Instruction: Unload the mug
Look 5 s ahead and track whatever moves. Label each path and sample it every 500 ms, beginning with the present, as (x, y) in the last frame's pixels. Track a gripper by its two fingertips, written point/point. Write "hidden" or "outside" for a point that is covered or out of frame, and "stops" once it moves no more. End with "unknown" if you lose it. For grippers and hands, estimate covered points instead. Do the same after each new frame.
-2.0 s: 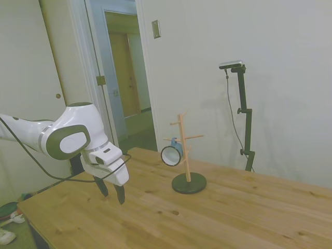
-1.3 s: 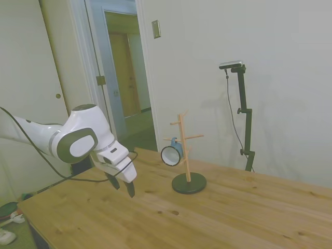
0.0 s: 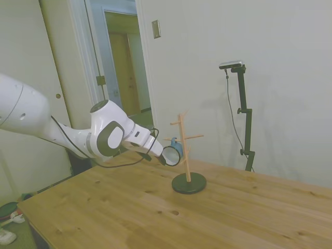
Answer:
gripper: (164, 163)/(151, 159) (166, 159)/(153, 156) (166, 159)/(153, 156) (166, 158)/(153, 155) (169, 154)/(156, 152) (175, 153)/(161, 150) (175, 153)/(162, 151) (174, 153)/(161, 151) (170, 153)/(163, 151) (168, 152)/(167, 152) (167, 151)/(167, 151)

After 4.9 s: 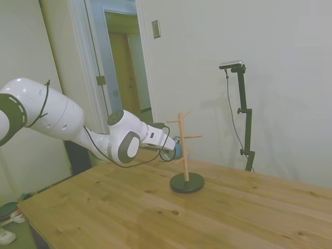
blue enamel mug: (171, 149) (169, 148) (164, 147) (159, 146) (150, 143) (137, 155) (132, 173) (135, 183) (136, 191) (140, 193) (142, 192)
gripper: (167, 151)/(167, 151) (165, 149)/(165, 149) (159, 148)/(159, 148) (155, 148)/(155, 148) (146, 145)/(146, 145) (132, 157)/(132, 157) (125, 175)/(125, 175) (131, 183)/(131, 183) (131, 191)/(131, 191) (134, 193)/(134, 193) (136, 192)/(136, 192)

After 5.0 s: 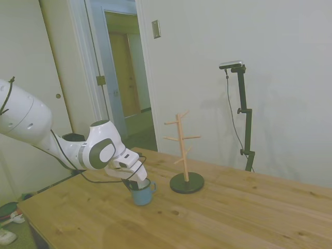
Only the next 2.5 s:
gripper: (136, 192)/(136, 192) (139, 193)/(133, 191) (142, 193)/(130, 190) (143, 190)/(129, 187) (138, 182)/(124, 180) (134, 175)/(119, 172)

